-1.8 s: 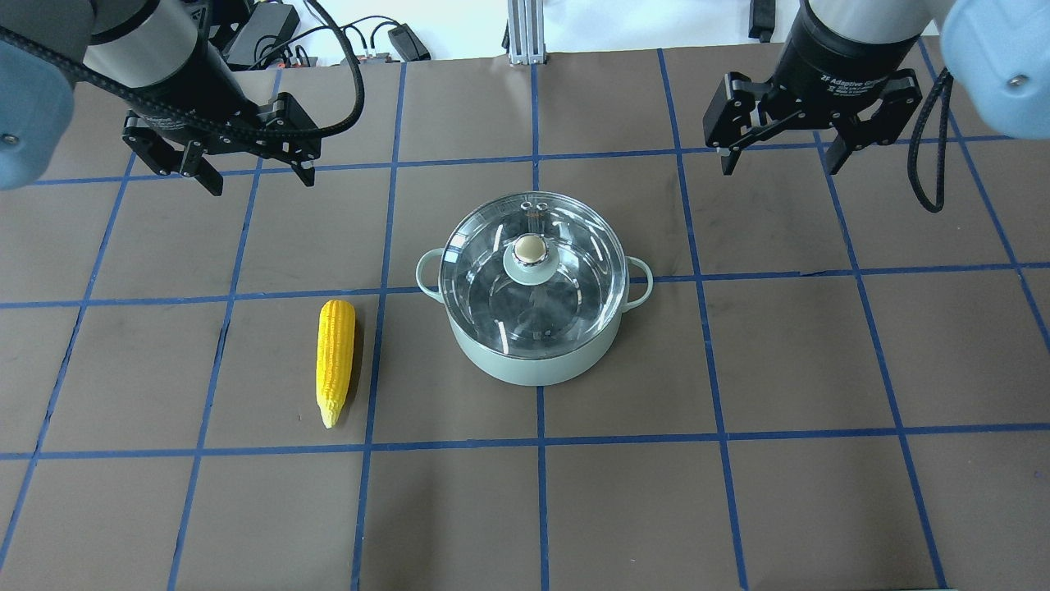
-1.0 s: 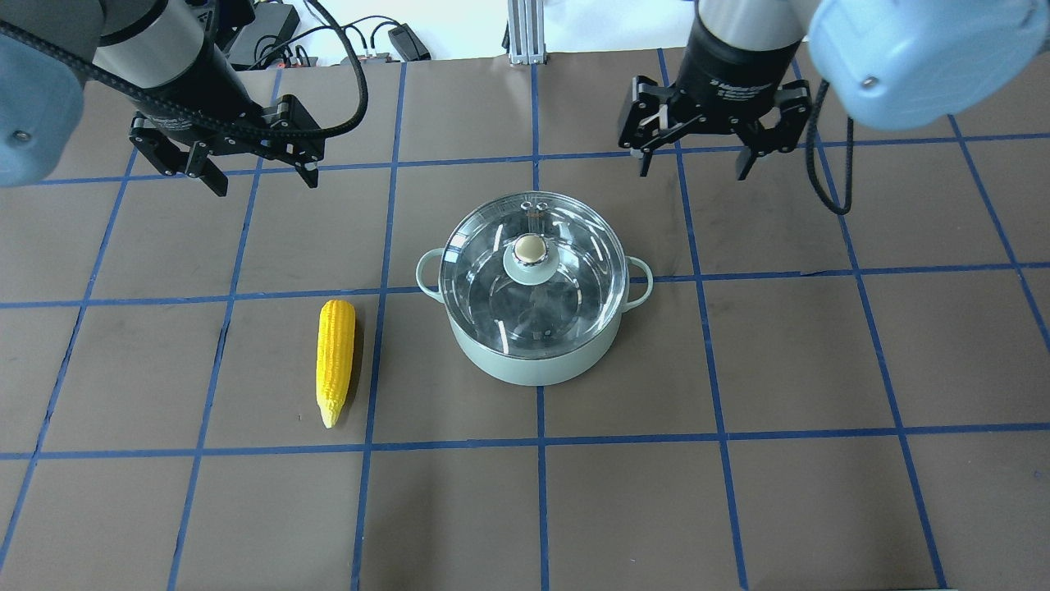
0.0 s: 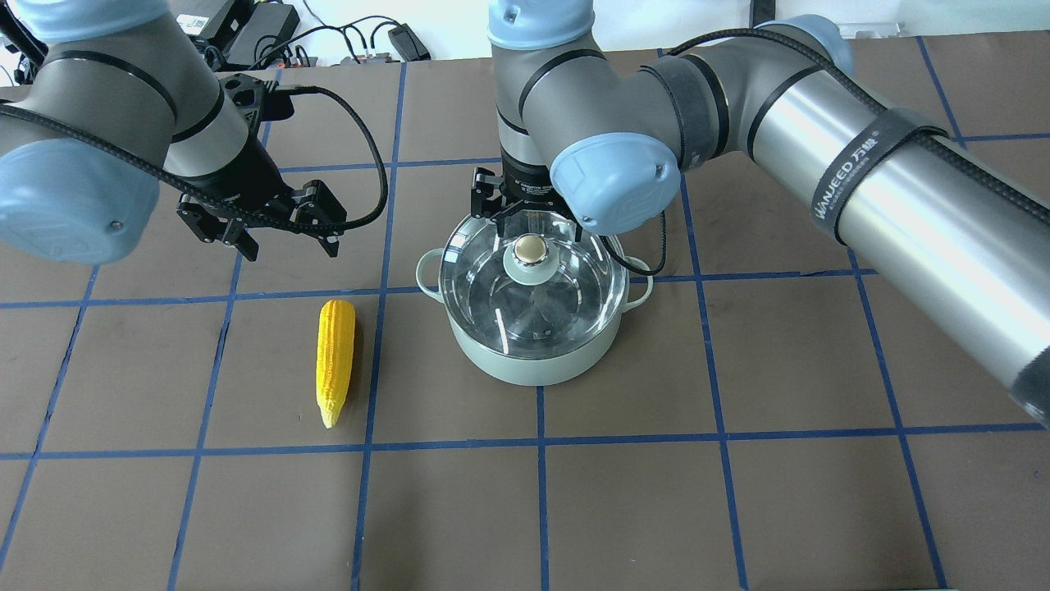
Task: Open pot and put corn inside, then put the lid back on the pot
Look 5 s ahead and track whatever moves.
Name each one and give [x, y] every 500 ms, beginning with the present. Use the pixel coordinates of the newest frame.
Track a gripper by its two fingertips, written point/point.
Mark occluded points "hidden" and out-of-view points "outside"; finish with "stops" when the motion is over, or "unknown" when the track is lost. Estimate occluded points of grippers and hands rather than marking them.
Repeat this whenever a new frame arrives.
glass pot lid: [533, 274] [533, 274] [533, 274] [534, 273] [593, 242] [691, 214] [755, 212] [758, 219] [757, 225] [765, 228] [770, 231]
yellow corn cob: [335, 361] [335, 361] [335, 361] [335, 361] [335, 361] [335, 361] [334, 361] [314, 321] [344, 276] [417, 264] [474, 255]
robot's left gripper: [258, 253]/[332, 249] [265, 283]/[333, 277] [285, 316]/[348, 309] [301, 333]/[360, 326] [309, 341]/[364, 335] [323, 345]/[356, 342] [329, 344]/[347, 343] [312, 312]/[331, 310] [327, 247]/[349, 245] [412, 241]/[435, 240] [484, 233]/[506, 232]
robot's right gripper: [508, 232]/[578, 236] [507, 248]/[571, 254] [516, 255]/[558, 259] [518, 253]/[555, 257] [541, 216]/[582, 219] [688, 185]/[736, 184] [740, 189]/[790, 185] [743, 197]/[792, 192] [741, 205]/[789, 199] [748, 207]/[796, 201] [756, 210]/[805, 202]

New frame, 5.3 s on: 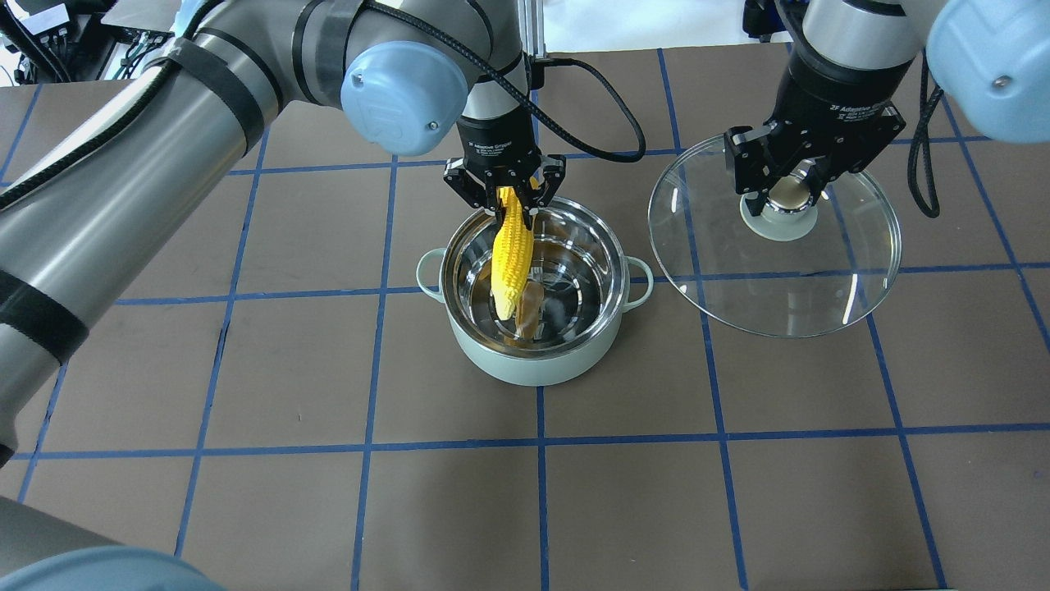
glass pot lid: [774, 233] [779, 242] [784, 248] [788, 254] [795, 258] [806, 258] [796, 252] [754, 252] [675, 264] [595, 276] [539, 283]
yellow corn cob: [512, 250] [522, 261] [528, 275] [528, 280] stops
robot's left gripper: [504, 226]/[526, 225] [516, 237]/[537, 237] [521, 249]/[542, 248] [520, 258]/[541, 257] [509, 255]/[552, 250] [499, 234]/[565, 226] [460, 200]/[528, 193] [368, 164]/[441, 159] [327, 140]/[406, 140] stops
robot's right gripper: [756, 211]/[805, 202] [762, 219]/[810, 211] [765, 225]/[813, 218] [769, 227]/[817, 219] [772, 236]/[819, 227] [785, 237]/[833, 227] [780, 231]/[830, 223] [724, 223]/[772, 219] [561, 228]/[604, 228] [528, 261]/[567, 261] [522, 265]/[560, 265]

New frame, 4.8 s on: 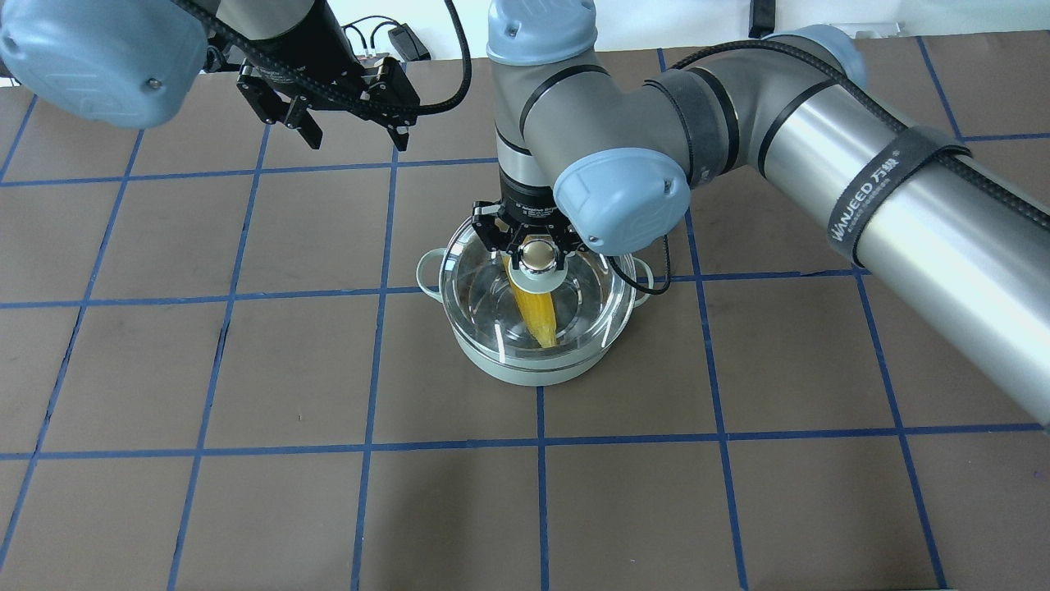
robot's left gripper: [322, 143]/[401, 144] [311, 140]/[390, 141] [275, 143]/[354, 140] [261, 154]/[341, 152] [246, 150]/[329, 149] stops
robot's right gripper: [522, 265]/[561, 266] [519, 262]/[557, 262] [519, 261]/[557, 262] [520, 263]/[557, 263] [518, 258]/[555, 258] [517, 255]/[554, 256] [516, 254]/[554, 255] [517, 254]/[554, 255] [511, 254]/[563, 255] [504, 235]/[576, 237] [573, 199]/[659, 204]

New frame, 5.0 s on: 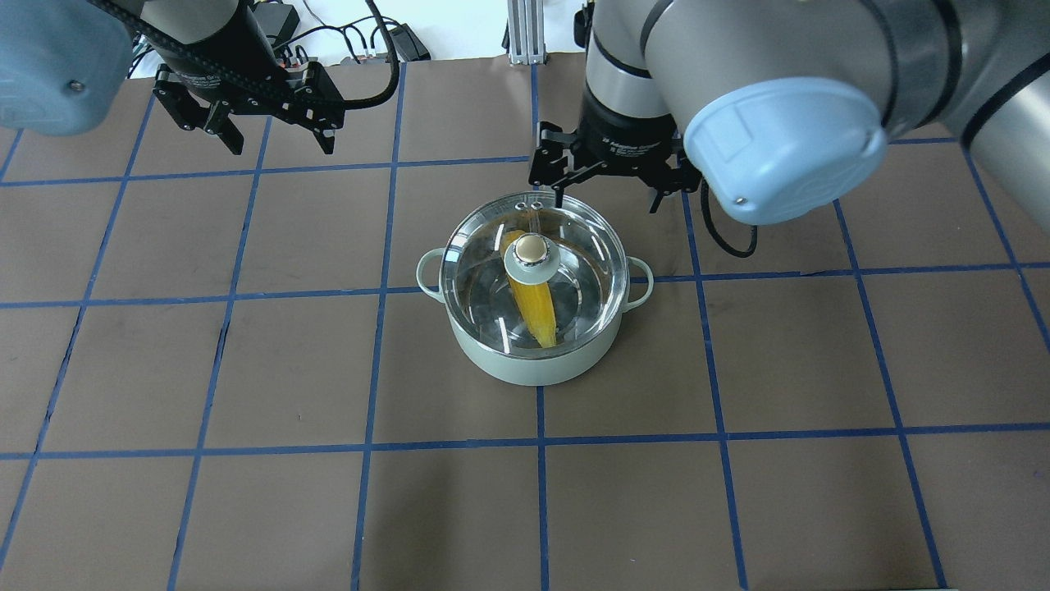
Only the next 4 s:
robot's right gripper: [565, 202]/[651, 207] [707, 156]/[798, 158] [742, 165]/[834, 164] [744, 175]/[837, 173] [744, 180]/[837, 177] [755, 193]/[849, 188] stops

